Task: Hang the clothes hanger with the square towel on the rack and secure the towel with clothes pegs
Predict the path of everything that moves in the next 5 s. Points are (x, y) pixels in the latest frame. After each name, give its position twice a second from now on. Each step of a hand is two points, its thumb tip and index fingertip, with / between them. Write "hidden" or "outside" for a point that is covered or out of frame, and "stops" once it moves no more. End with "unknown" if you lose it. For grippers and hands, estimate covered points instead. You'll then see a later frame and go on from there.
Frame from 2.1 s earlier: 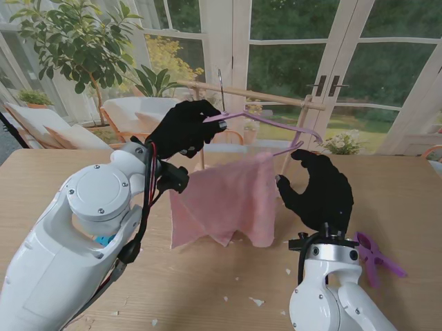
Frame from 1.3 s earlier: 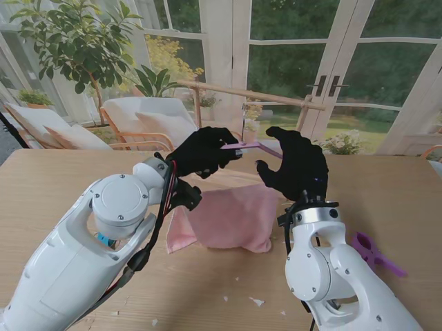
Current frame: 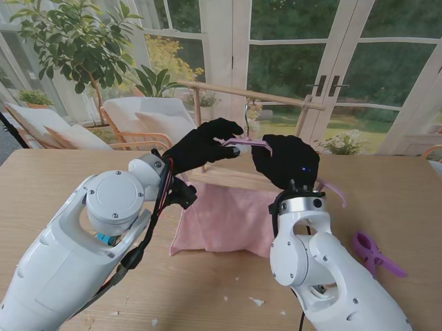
lilac clothes hanger: (254, 163) (262, 157) (265, 153) (262, 152) (253, 151) (245, 143) (244, 135) (253, 132) stops
pink square towel: (228, 221) (236, 214) (241, 208) (240, 207) (234, 206) (229, 203) (232, 197) (237, 197) stops
left black-gloved robot hand: (238, 151)/(242, 132) (211, 134)/(215, 105) (171, 167)/(175, 143) (171, 188)/(171, 158) (181, 197)/(181, 161) (189, 194)/(183, 165) (192, 192)/(188, 168) (187, 189)/(192, 169) (195, 199)/(200, 182) (198, 201)/(202, 187) (200, 200)/(201, 189)
right black-gloved robot hand: (254, 148)/(265, 137) (262, 145)/(272, 135) (268, 139)/(279, 130) (263, 139)/(274, 130) (251, 140)/(262, 130) (245, 132)/(256, 122) (244, 123)/(256, 114) (255, 119)/(267, 110) stops

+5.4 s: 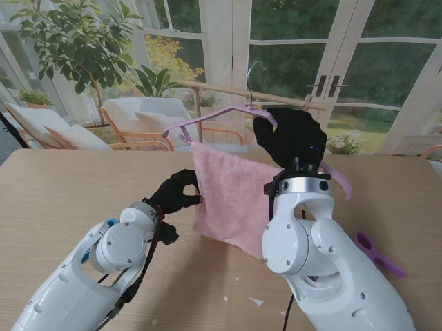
lilac clothes hanger: (255, 132) (256, 130) (256, 128) (257, 126) (257, 126) (257, 128) (259, 131) (263, 134) (270, 139) stops
pink square towel: (239, 199) (239, 197) (239, 194) (239, 192) (236, 191) (235, 191) (241, 194) (246, 198) (251, 203) stops
left black-gloved robot hand: (202, 199)/(200, 190) (200, 199)/(199, 189) (199, 198)/(197, 188) (196, 197)/(194, 187) (187, 193)/(184, 185) (178, 190)/(177, 181) (159, 192)/(160, 174) (137, 197)/(138, 173) (107, 221)/(101, 195) (101, 244)/(88, 219) (111, 249)/(91, 227)
right black-gloved robot hand: (256, 119)/(268, 110) (258, 117)/(270, 108) (260, 115)/(272, 106) (261, 113)/(274, 104) (261, 113)/(273, 105) (261, 116)/(273, 107) (262, 119)/(274, 110) (265, 122)/(277, 113) (273, 127)/(286, 118) stops

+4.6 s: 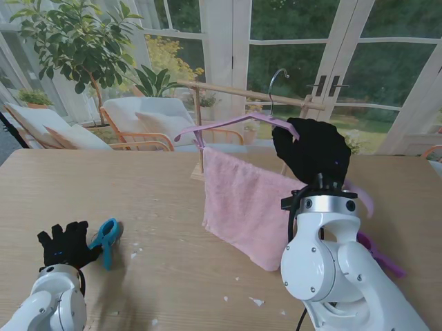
lilac clothes hanger: (272, 142) (270, 139) (269, 139) (269, 139) (268, 139) stops
blue clothes peg: (101, 243) (101, 243) (110, 237) (120, 234) (126, 232) (128, 232) stops
left black-gloved robot hand: (100, 248)/(86, 223) (113, 249)/(92, 228) (114, 248)/(108, 221) (122, 244)/(113, 213) (124, 246)/(114, 213) (125, 255)/(114, 222) (124, 258)/(111, 224) (121, 257)/(108, 223) (120, 256)/(106, 222) (122, 255)/(111, 221) (124, 254)/(113, 221)
right black-gloved robot hand: (276, 129)/(289, 120) (272, 126)/(285, 117) (271, 126)/(284, 117) (270, 126)/(283, 117) (268, 126)/(280, 117) (264, 126)/(276, 117) stops

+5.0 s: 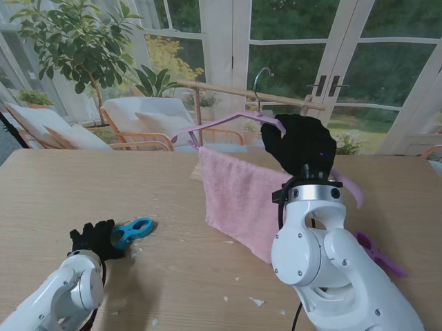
lilac clothes hanger: (264, 139) (264, 139) (264, 139) (263, 139) (263, 139) (263, 139) (263, 137) (260, 137) (259, 137) (258, 138) (256, 139)
blue clothes peg: (130, 232) (126, 232) (126, 233) (125, 234) (124, 232) (130, 225) (150, 209) (166, 187) (172, 173) (176, 162) (180, 158)
left black-gloved robot hand: (124, 254)/(113, 221) (121, 254)/(110, 224) (122, 254)/(111, 221) (118, 257)/(105, 225) (118, 257)/(106, 225) (122, 250)/(113, 217) (133, 230)/(136, 192) (143, 203)/(155, 165) (148, 188)/(163, 152) (155, 177)/(171, 146) (162, 172)/(179, 144)
right black-gloved robot hand: (264, 126)/(276, 116) (264, 126)/(276, 116) (264, 126)/(276, 116) (262, 126)/(275, 116) (262, 126)/(274, 116) (262, 126)/(275, 116) (258, 123)/(271, 114) (253, 123)/(265, 114) (252, 124)/(264, 114) (250, 125)/(262, 115) (247, 127)/(259, 116)

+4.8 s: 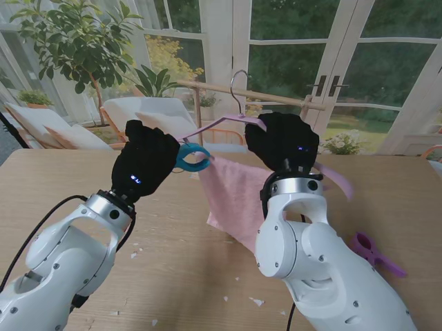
lilac clothes hanger: (256, 139) (255, 140) (253, 142) (252, 143) (253, 143) (253, 143) (256, 141) (254, 143) (240, 151) (230, 156) (227, 157)
pink square towel: (240, 204) (241, 204) (241, 204) (241, 205) (242, 208) (242, 206) (247, 207) (249, 210) (239, 216) (232, 219) (227, 221)
blue clothes peg: (179, 158) (183, 157) (187, 156) (187, 159) (186, 164) (188, 164) (194, 165) (190, 172) (175, 184) (167, 192) (162, 193)
left black-gloved robot hand: (160, 172)/(177, 143) (166, 170)/(183, 144) (172, 169)/(189, 144) (175, 170)/(192, 146) (175, 176)/(195, 147) (169, 190)/(193, 141) (165, 189)/(173, 134) (179, 172)/(186, 122) (195, 160)/(199, 125) (203, 158)/(200, 129) (208, 162)/(205, 131)
right black-gloved robot hand: (248, 126)/(260, 116) (245, 127)/(257, 117) (243, 128)/(254, 119) (241, 129)/(253, 119) (241, 129)/(253, 119) (242, 128)/(254, 118) (248, 127)/(261, 117) (247, 130)/(258, 120) (234, 140)/(244, 129) (224, 144)/(235, 134) (222, 144)/(233, 135)

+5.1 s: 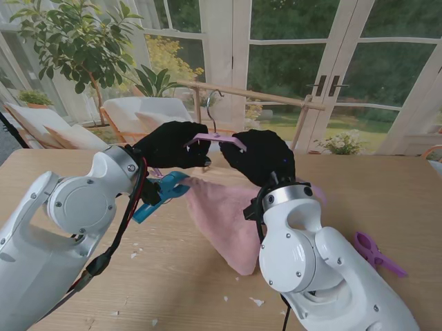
lilac clothes hanger: (227, 157) (225, 156) (222, 158) (218, 156) (215, 155) (214, 152) (215, 152) (215, 152) (215, 154) stops
pink square towel: (227, 221) (217, 222) (216, 220) (209, 217) stops
blue clothes peg: (162, 193) (154, 195) (153, 193) (149, 189) stops
left black-gloved robot hand: (209, 163)/(206, 131) (215, 147)/(200, 131) (215, 144)/(200, 132) (209, 140)/(197, 130) (207, 139)/(194, 130) (204, 136)/(192, 127) (207, 136)/(194, 126) stops
right black-gloved robot hand: (222, 143)/(233, 135) (222, 141)/(235, 132) (222, 146)/(230, 132) (233, 153)/(247, 120) (289, 172)/(303, 139) (347, 213)/(360, 186) (369, 248)/(382, 226) (376, 257)/(390, 237) (370, 265)/(395, 243) (366, 273)/(397, 250) (365, 277)/(394, 254)

